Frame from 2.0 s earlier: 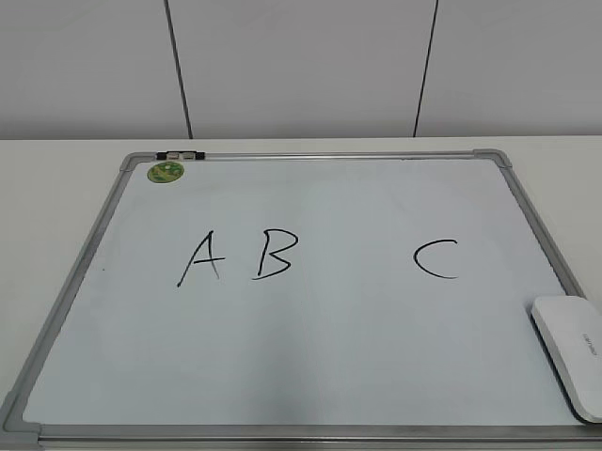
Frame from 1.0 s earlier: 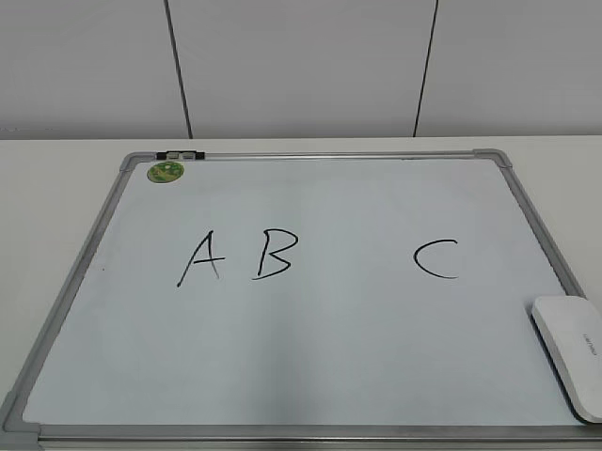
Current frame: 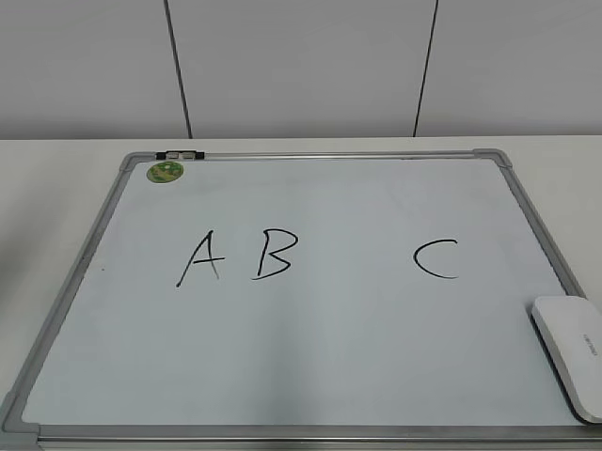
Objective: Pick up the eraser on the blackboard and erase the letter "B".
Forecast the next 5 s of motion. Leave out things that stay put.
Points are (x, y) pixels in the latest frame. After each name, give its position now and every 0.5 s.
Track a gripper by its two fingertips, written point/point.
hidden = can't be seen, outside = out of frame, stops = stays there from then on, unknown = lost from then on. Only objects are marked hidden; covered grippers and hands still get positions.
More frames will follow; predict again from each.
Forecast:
robot's left gripper: outside outside/(36, 205) (34, 237)/(74, 237) (63, 247)/(88, 245) (70, 257)/(92, 255) (80, 260)/(90, 259) (86, 259)/(87, 259) stops
robot's right gripper: outside outside outside outside outside outside outside outside outside outside (577, 353)/outside

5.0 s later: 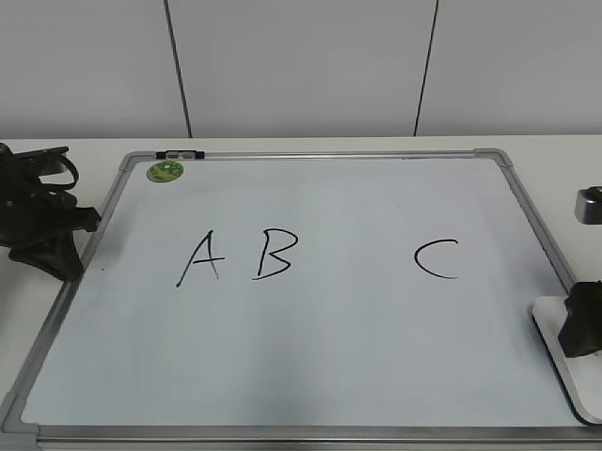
white board eraser: (582, 358) (582, 358) (582, 358) (584, 357) (590, 321) (571, 266) (444, 227) (395, 228) (346, 229) (299, 230) (302, 231)
robot's right gripper: (577, 353)/outside (563, 364)/outside (562, 370)/outside (562, 368)/outside (570, 336)/outside (555, 278)/outside (428, 234)/(475, 221) (323, 249)/(364, 229) (296, 236)/(334, 216) (278, 238)/(313, 219) (281, 239)/(313, 219)

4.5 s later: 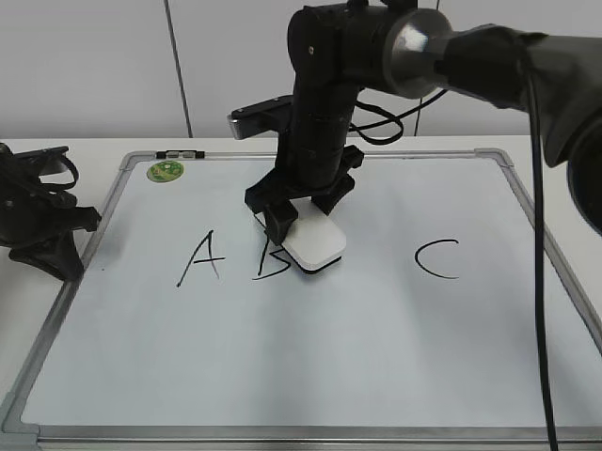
white board eraser: (299, 230) (302, 231) (304, 232) (300, 234) (291, 243) (266, 261) (263, 264) (303, 242) (334, 225) (362, 182) (391, 122)
robot's right gripper: (278, 238)/(314, 219) (281, 240)/(314, 220) (283, 242)/(315, 221) (278, 246)/(311, 226) (271, 255)/(305, 237) (239, 282)/(272, 255) (241, 280)/(275, 253) (280, 254)/(315, 234) (317, 236)/(352, 220) (330, 179)/(367, 161) (358, 121)/(398, 99)

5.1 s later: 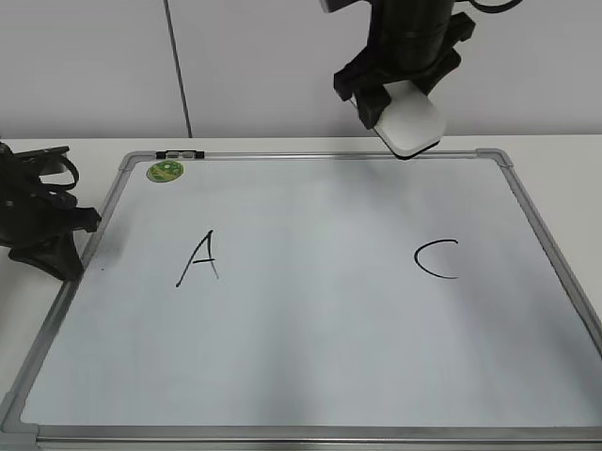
white board eraser: (396, 112) (485, 133) (574, 154) (584, 244) (568, 248) (544, 249) (530, 247) stops
robot's left gripper: (84, 260)/(85, 260) (84, 260)/(85, 259) (84, 260)/(85, 259) (84, 260)/(85, 259) (84, 260)/(85, 260) (84, 260)/(85, 260) (84, 260)/(85, 260) (84, 260)/(85, 260) (84, 260)/(85, 260) (84, 260)/(85, 260) (67, 196)/(101, 193)
robot's right gripper: (366, 120)/(407, 98) (451, 124)/(495, 100) (544, 154)/(594, 134) (560, 245)/outside (543, 250)/(593, 246) (523, 251)/(570, 248) (506, 247)/(551, 246) (507, 248)/(552, 245) (505, 243)/(555, 239) (509, 188)/(559, 184) (524, 130)/(574, 126)

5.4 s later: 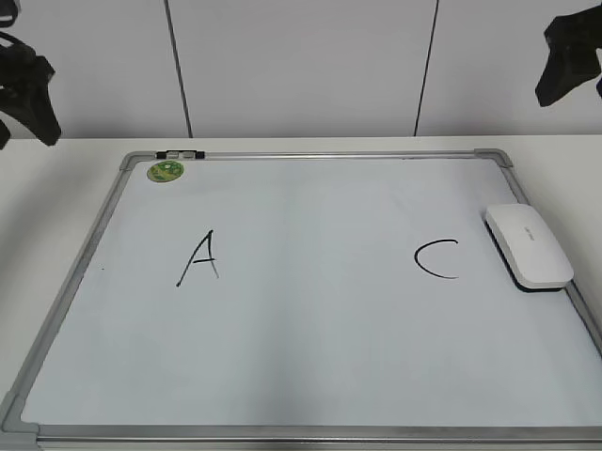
robot's left gripper: (31, 129)/(73, 126) outside/(20, 29) outside outside stops
robot's right gripper: (546, 102)/(599, 99) (571, 81)/outside outside outside outside stops

